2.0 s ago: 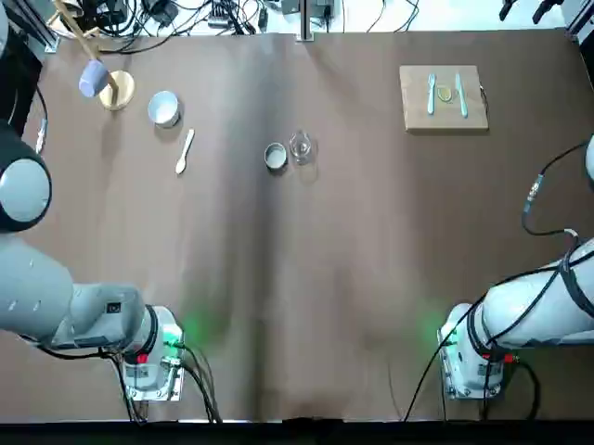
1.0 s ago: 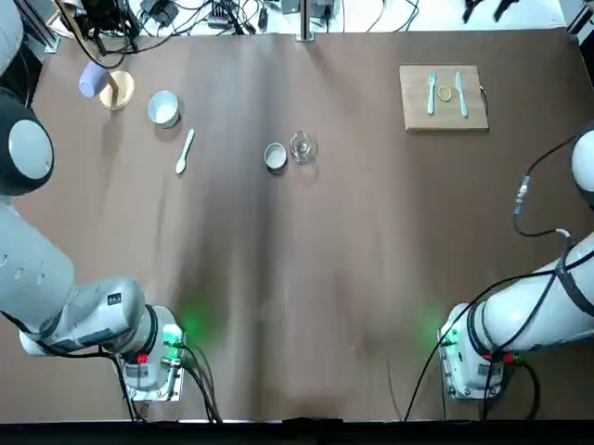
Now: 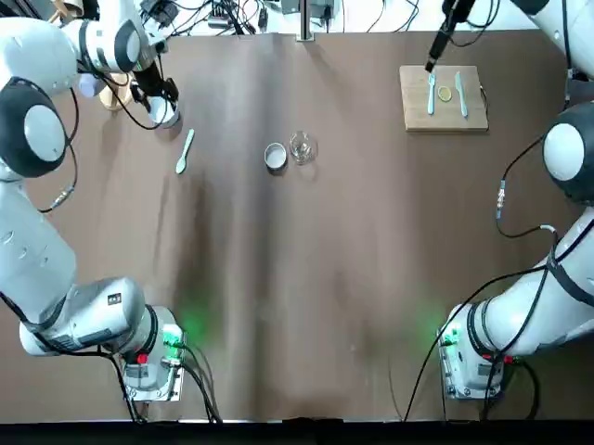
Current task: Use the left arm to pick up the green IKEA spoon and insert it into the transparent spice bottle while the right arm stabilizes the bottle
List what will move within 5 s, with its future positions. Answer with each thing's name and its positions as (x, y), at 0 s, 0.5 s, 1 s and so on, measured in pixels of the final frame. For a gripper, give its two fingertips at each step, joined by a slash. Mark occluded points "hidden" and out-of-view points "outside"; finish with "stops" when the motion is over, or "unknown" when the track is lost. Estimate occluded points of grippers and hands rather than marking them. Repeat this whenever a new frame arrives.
light green plastic spoon: (185, 153) (185, 153) (185, 153) (185, 153) (185, 153) (187, 150) (190, 144) (194, 138) (200, 126) (207, 115) (214, 110)
left gripper: (149, 110)/(175, 108) (165, 124)/(189, 124) (175, 135)/(195, 136) (180, 139)/(195, 140) (184, 140)/(194, 141) (187, 136)/(195, 137) (191, 130)/(198, 131) (194, 123)/(201, 124) (200, 111)/(207, 111) (206, 100)/(213, 100) (215, 96)/(223, 96)
right gripper: (428, 71)/(433, 63) (399, 97)/(398, 83) (371, 121)/(368, 101) (349, 141)/(347, 119) (330, 159)/(330, 136) (320, 164)/(322, 140) (315, 161)/(318, 137) (311, 159)/(315, 134) (307, 161)/(313, 136) stops

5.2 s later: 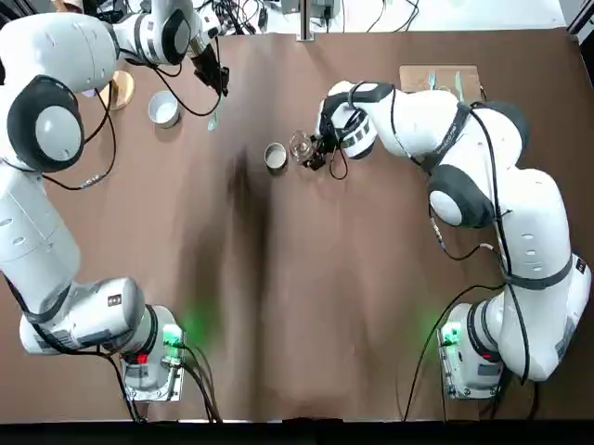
light green plastic spoon: (217, 108) (235, 99) (252, 78) (256, 64) (268, 67) (283, 74) (293, 79) (299, 81) (304, 83) (304, 90) (300, 105)
left gripper: (219, 95)/(226, 95) (239, 84)/(246, 84) (258, 64)/(264, 62) (259, 49)/(265, 46) (270, 54)/(275, 50) (285, 63)/(289, 59) (295, 70)/(299, 65) (300, 72)/(303, 66) (305, 75)/(308, 68) (305, 82)/(308, 75) (301, 96)/(303, 90)

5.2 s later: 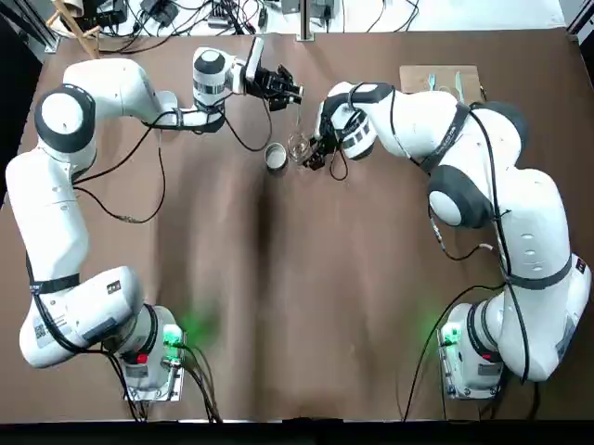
light green plastic spoon: (299, 110) (299, 129) (298, 136) (298, 141) (299, 146) stops
left gripper: (299, 102)/(302, 95) (299, 120)/(302, 115) (298, 126)/(301, 121) (295, 128)/(298, 119) (288, 124)/(295, 104) (280, 111)/(288, 84) (264, 65)/(270, 47) (240, 47)/(249, 32) (217, 28)/(228, 16) (185, 33)/(203, 33) (149, 30)/(173, 38)
right gripper: (303, 164)/(311, 140) (303, 164)/(311, 140) (303, 164)/(311, 140) (303, 164)/(311, 140) (303, 164)/(311, 140) (304, 165)/(311, 140) (304, 167)/(311, 140) (315, 150)/(321, 125) (325, 134)/(332, 110) (335, 120)/(342, 99) (345, 111)/(351, 97)

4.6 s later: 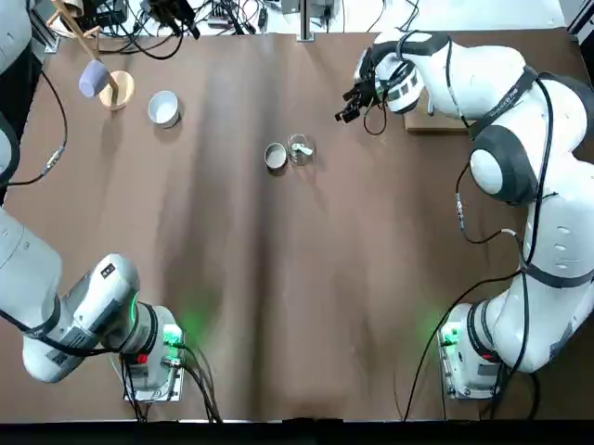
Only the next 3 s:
left gripper: (178, 35)/(198, 37) (142, 28)/(166, 38) (121, 33)/(152, 38) (116, 33)/(149, 38) (122, 31)/(153, 35) outside outside
right gripper: (337, 118)/(344, 97) (347, 109)/(352, 97) (380, 70)/(395, 64) (407, 50)/(430, 46) (434, 42)/(460, 36) (456, 28)/(485, 24) (485, 23)/(516, 22)

